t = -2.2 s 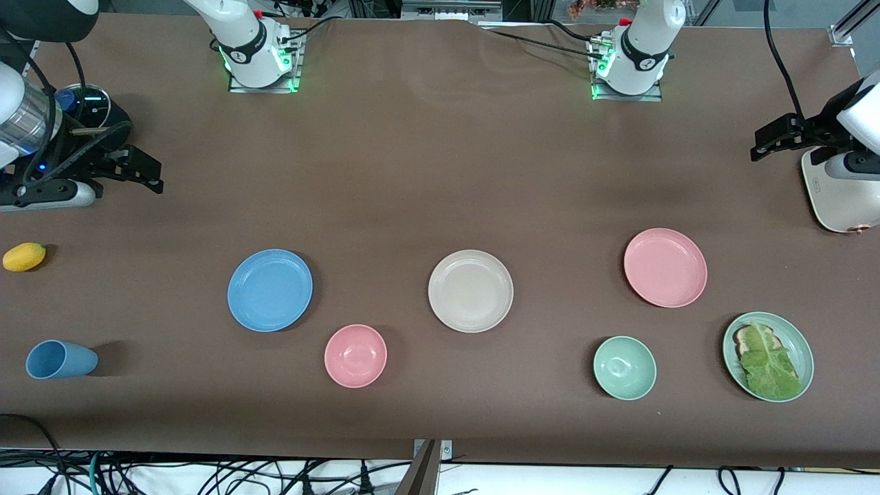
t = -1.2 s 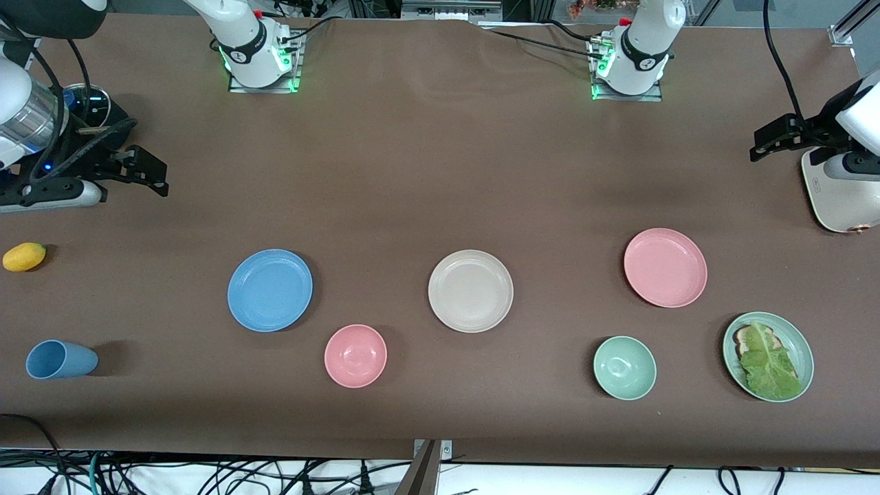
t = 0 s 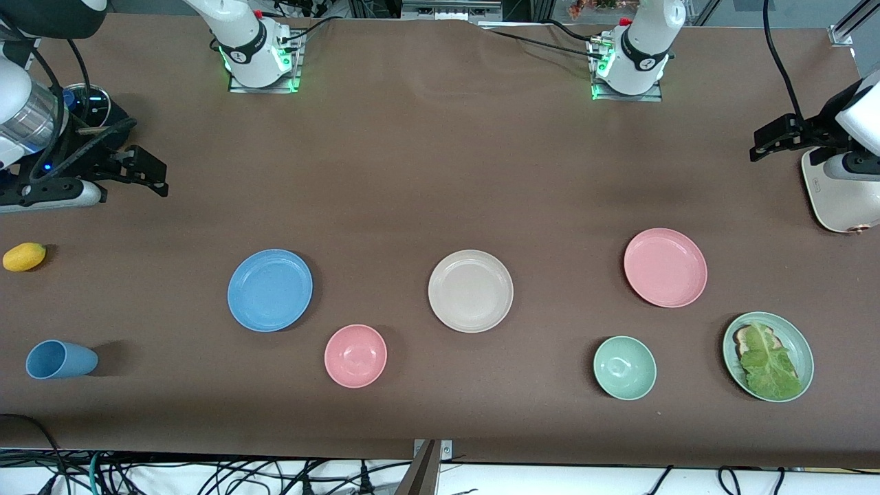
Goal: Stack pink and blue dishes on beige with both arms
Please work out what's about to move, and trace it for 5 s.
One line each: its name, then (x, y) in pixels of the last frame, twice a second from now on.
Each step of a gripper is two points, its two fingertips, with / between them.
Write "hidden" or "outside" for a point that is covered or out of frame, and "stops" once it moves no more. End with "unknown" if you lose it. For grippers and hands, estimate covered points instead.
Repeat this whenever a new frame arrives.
robot's left gripper: (753, 155)/(809, 159) (753, 155)/(809, 159) (753, 155)/(809, 159) (753, 155)/(808, 159) (744, 168)/(797, 172) (705, 208)/(750, 211) (690, 249)/(730, 250) (688, 264)/(725, 264) (683, 262)/(717, 261) (690, 261)/(699, 261) (696, 264)/(698, 264)
robot's right gripper: (107, 198)/(163, 192) (107, 198)/(163, 192) (107, 198)/(163, 192) (107, 198)/(163, 192) (106, 198)/(162, 193) (113, 209)/(167, 204) (119, 230)/(172, 225) (126, 241)/(178, 236) (140, 246)/(191, 240) (143, 247)/(194, 241) (147, 249)/(196, 243)

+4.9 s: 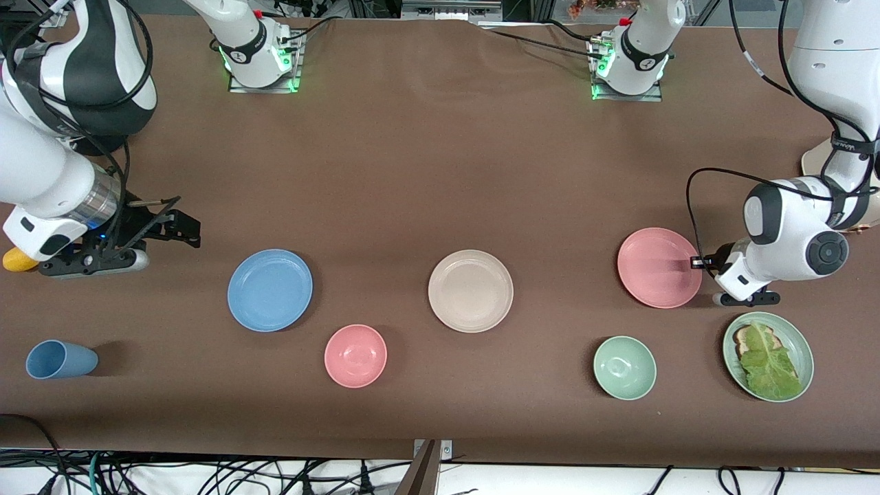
pink plate: (660, 267) (642, 270) (587, 268) (517, 269) (481, 281) (473, 288) stops
robot's left gripper: (695, 264)/(697, 264) (687, 265)/(689, 265) (633, 260)/(635, 260) (553, 259)/(556, 258) (515, 271)/(517, 271) (517, 282)/(529, 280) (532, 292)/(569, 286) (597, 287)/(635, 284) (647, 274)/(688, 274) (701, 258)/(745, 259) (737, 232)/(788, 231)
robot's right gripper: (146, 248)/(195, 243) (150, 253)/(199, 248) (152, 255)/(201, 250) (163, 258)/(210, 253) (178, 264)/(221, 260) (172, 265)/(215, 262) (190, 286)/(230, 283) (204, 290)/(240, 288) (216, 288)/(243, 287) (227, 287)/(240, 286) (233, 286)/(239, 286)

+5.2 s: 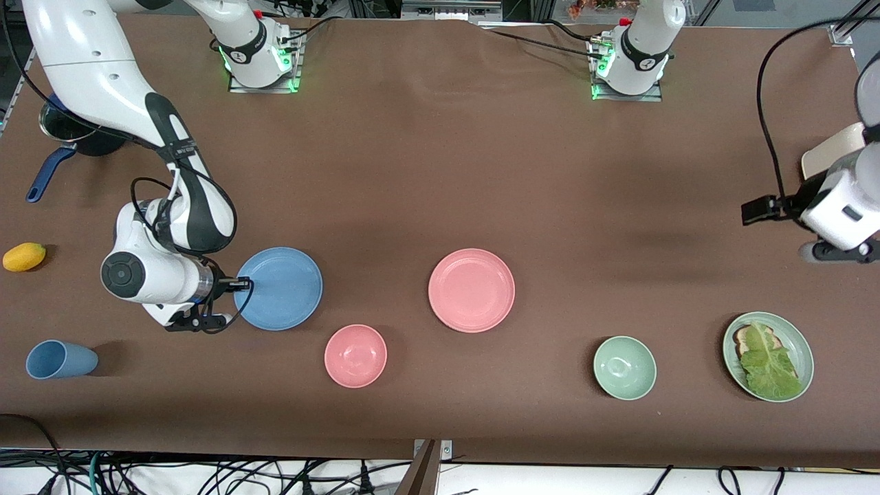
blue plate: (279, 287) (294, 283) (365, 278) (451, 272) (467, 280) (469, 285) stops
robot's left gripper: (746, 219)/(800, 217) (760, 179)/(818, 177) (755, 176)/(811, 175) stops
robot's right gripper: (237, 287)/(241, 286) (237, 288)/(240, 287) (313, 277)/(316, 277) (417, 262)/(419, 262) (422, 271)/(425, 271) (427, 278)/(429, 278) (429, 276)/(432, 276) (427, 277)/(436, 277) (419, 277)/(440, 278) (356, 282)/(392, 285) (245, 274)/(292, 278)

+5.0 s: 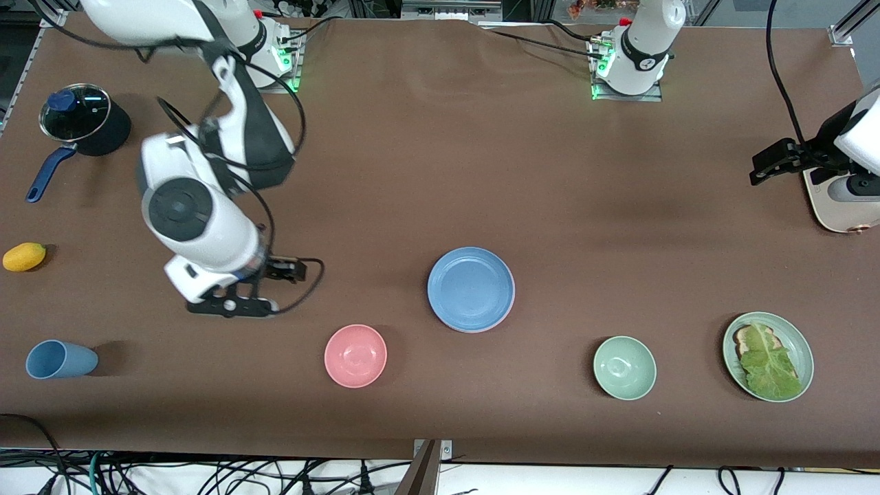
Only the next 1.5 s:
robot's right gripper: (243, 273)/(290, 277) (172, 211)/(223, 209) (109, 177)/(161, 177) (103, 177)/(157, 178)

